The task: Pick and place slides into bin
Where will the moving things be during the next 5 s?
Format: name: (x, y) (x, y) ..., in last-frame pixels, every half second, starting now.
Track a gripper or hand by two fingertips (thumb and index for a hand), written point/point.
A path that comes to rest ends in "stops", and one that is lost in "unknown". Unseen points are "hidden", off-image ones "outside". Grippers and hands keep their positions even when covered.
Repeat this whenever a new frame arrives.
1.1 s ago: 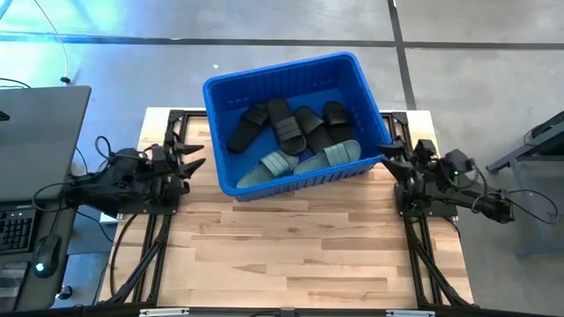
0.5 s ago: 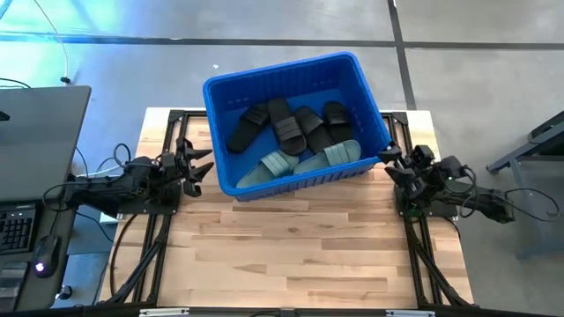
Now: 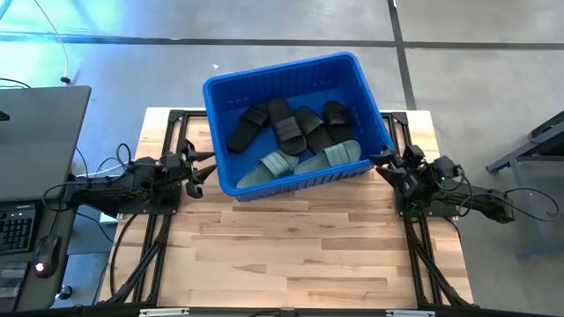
human hand: outside outside outside outside outside outside outside outside (2, 280)/(12, 274) (27, 258)/(42, 242) (31, 257)/(42, 242)
robot's right gripper: (373, 169)/(366, 159) (388, 191)/(376, 178) (369, 198)/(360, 186) (360, 194)/(354, 182) stops

